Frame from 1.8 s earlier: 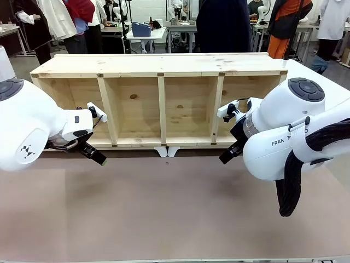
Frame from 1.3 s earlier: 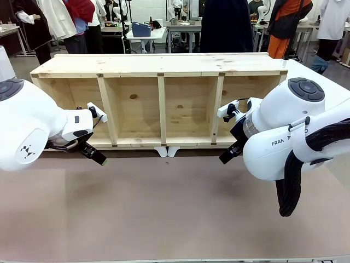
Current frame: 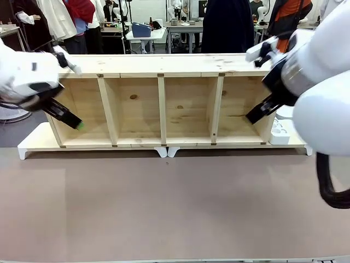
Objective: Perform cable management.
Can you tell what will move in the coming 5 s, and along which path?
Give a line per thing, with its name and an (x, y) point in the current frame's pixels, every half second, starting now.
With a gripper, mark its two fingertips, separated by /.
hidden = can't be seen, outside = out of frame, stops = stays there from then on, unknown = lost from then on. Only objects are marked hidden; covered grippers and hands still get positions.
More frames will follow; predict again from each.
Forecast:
robot's left gripper: (82, 127)/(60, 111) (43, 108)/(16, 90) (19, 107)/outside stops
robot's right gripper: (276, 105)/(251, 121) (318, 86)/(286, 103) (330, 86)/(296, 101) stops

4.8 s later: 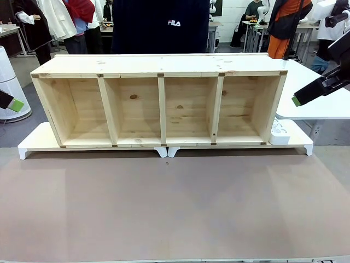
black power cable with plug: hidden hidden hidden hidden (150, 152) (144, 154) (135, 156) (129, 159) (125, 162) (121, 166) (120, 167)

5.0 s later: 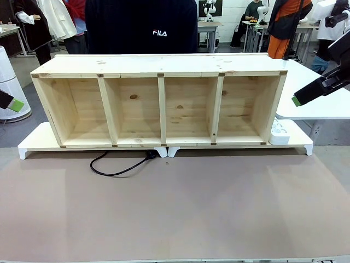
black power cable with plug: (120, 167) (123, 168) (121, 169) (119, 168) (122, 164) (125, 160) (129, 156) (131, 157) (125, 162) (134, 159) (149, 153)

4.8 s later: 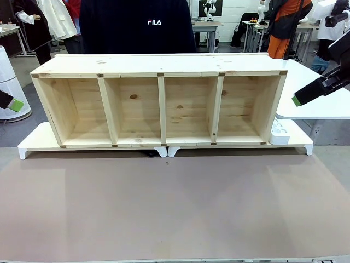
black power cable with plug: (149, 153) (149, 152) hidden hidden hidden hidden hidden (129, 151) hidden hidden hidden

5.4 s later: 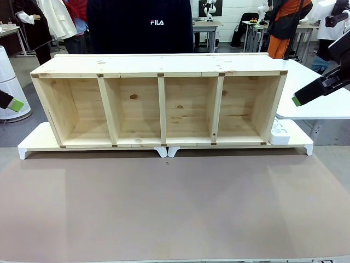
black power cable with plug: hidden hidden hidden (126, 158) (122, 167) (119, 173) (119, 175) (121, 178) stops

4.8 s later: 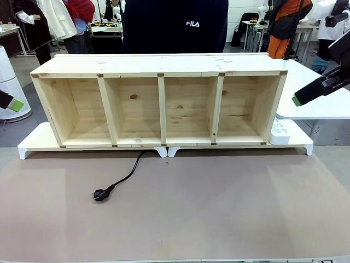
robot's right gripper: (330, 86)/(296, 101) (330, 86)/(296, 101) (311, 82)/(278, 98) (256, 86)/(225, 100) (208, 103)/(176, 111) (185, 125)/(154, 129) (159, 145)/(129, 146) (150, 152)/(120, 154) (150, 151)/(119, 153) (149, 152)/(119, 154) (132, 159)/(102, 156)

